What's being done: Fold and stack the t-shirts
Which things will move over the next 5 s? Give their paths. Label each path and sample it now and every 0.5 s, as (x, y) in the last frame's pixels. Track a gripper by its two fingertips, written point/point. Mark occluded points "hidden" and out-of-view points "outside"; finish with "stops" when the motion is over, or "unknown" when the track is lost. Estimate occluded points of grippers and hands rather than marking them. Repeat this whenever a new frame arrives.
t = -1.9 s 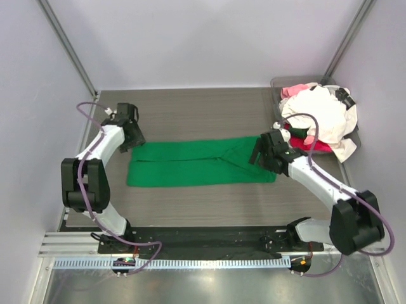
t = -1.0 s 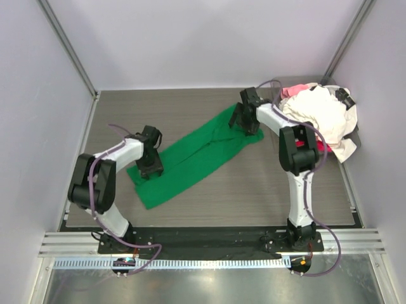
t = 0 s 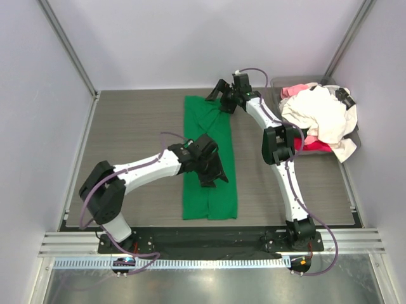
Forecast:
green t-shirt: (209, 159) (209, 159) (209, 159) (209, 159) (209, 159) (209, 159) (209, 154) (209, 144) (208, 140) stops
robot's left gripper: (218, 185)/(228, 181) (192, 171)/(205, 167) (175, 203)/(186, 199) (177, 213)/(188, 209) (181, 218)/(191, 215) (188, 217)/(188, 217) (194, 204)/(194, 204) (187, 181)/(187, 181) (186, 160)/(186, 160) (186, 152)/(186, 152) (187, 151)/(188, 150)
robot's right gripper: (206, 100)/(218, 108) (219, 98)/(234, 107) (233, 194)/(250, 198) (234, 211)/(244, 214) (237, 215)/(239, 216) (237, 216)/(237, 216) (236, 204)/(236, 204) (232, 178)/(232, 178) (234, 152)/(234, 152) (233, 148)/(233, 148) (232, 147)/(233, 148)

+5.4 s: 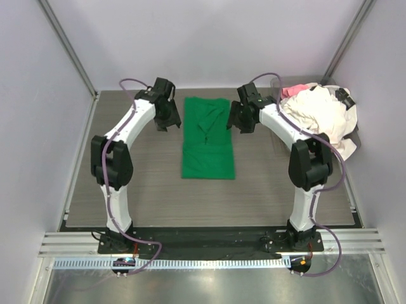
green t-shirt: (208, 138) (208, 138) (208, 138) (208, 138) (208, 138) (208, 153) (207, 159) (206, 155) (207, 151) (207, 146) (205, 143)
robot's left gripper: (171, 130)/(180, 126) (170, 174)/(180, 170) (178, 174)/(187, 170) (182, 176)/(188, 174) (187, 175)/(187, 175) (193, 191)/(193, 191) (189, 189)/(189, 189) (181, 163)/(181, 163) (181, 143)/(181, 143) (180, 132)/(180, 132) (171, 130)/(180, 123)
robot's right gripper: (227, 128)/(240, 132) (232, 174)/(242, 177) (229, 175)/(235, 178) (229, 176)/(232, 177) (231, 177)/(231, 177) (239, 185)/(239, 185) (242, 178)/(242, 178) (236, 149)/(236, 149) (232, 131)/(232, 131) (227, 122)/(227, 122) (224, 118)/(240, 126)

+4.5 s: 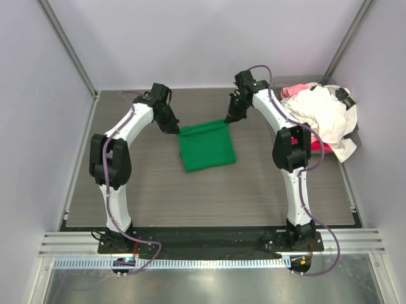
green t-shirt: (207, 146) (205, 143) (205, 143) (204, 142) (184, 133) (148, 118) (144, 117) (131, 111) (116, 108) stops
robot's left gripper: (180, 132)/(180, 132) (171, 130)/(180, 123) (169, 143)/(178, 137) (182, 139)/(184, 138) (154, 118)/(154, 118) (116, 108)/(134, 102) (145, 120)/(159, 114) (130, 114)/(144, 107) (115, 110)/(129, 101) (108, 98)/(123, 85) (129, 163)/(146, 150)
robot's right gripper: (227, 122)/(227, 122) (224, 118)/(240, 126) (233, 146)/(251, 153) (237, 165)/(256, 171) (238, 171)/(256, 176) (236, 175)/(255, 180) (237, 177)/(256, 182) (237, 179)/(255, 184) (234, 178)/(252, 184) (226, 181)/(245, 184) (231, 178)/(250, 182)

